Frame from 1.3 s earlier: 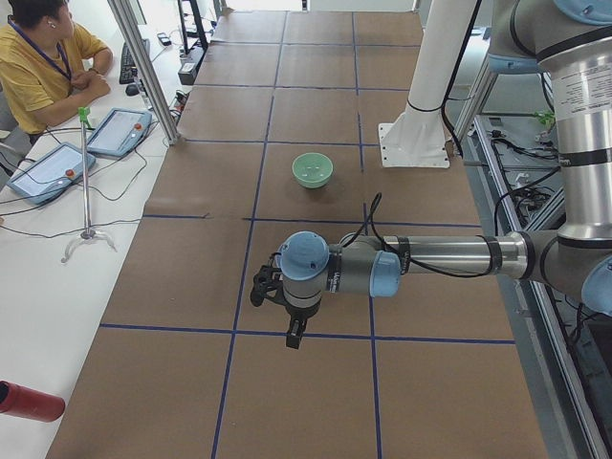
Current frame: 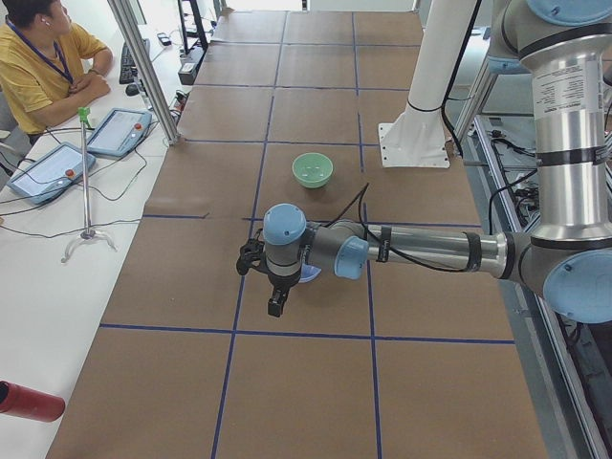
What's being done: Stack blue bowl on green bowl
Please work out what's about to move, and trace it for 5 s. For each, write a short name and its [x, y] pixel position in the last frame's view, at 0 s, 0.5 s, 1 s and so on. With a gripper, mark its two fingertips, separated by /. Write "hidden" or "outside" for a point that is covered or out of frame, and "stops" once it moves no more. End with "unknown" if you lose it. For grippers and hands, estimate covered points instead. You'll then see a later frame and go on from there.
blue bowl: [299, 265] [299, 265] [299, 263] [298, 261] [297, 258] [295, 208] [296, 169] [307, 161] [310, 164] stops
robot gripper: [274, 316]/[281, 299] [285, 307]/[290, 291] [290, 299]/[294, 285] [294, 290]/[297, 280] [297, 281]/[299, 274] [298, 227]/[299, 221] [302, 185]/[303, 180] [313, 175]/[313, 171] [318, 178]/[318, 173] [320, 180]/[319, 174] [316, 184]/[315, 175]

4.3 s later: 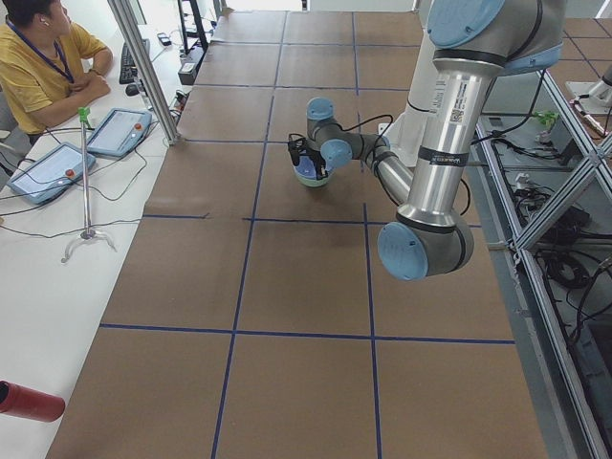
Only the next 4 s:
robot gripper: [321, 179]/[320, 174] [317, 182]/[316, 175] [314, 186]/[313, 175] [302, 246]/[304, 233] [290, 306]/[296, 290] [292, 329]/[298, 312] [298, 337]/[303, 319] stops

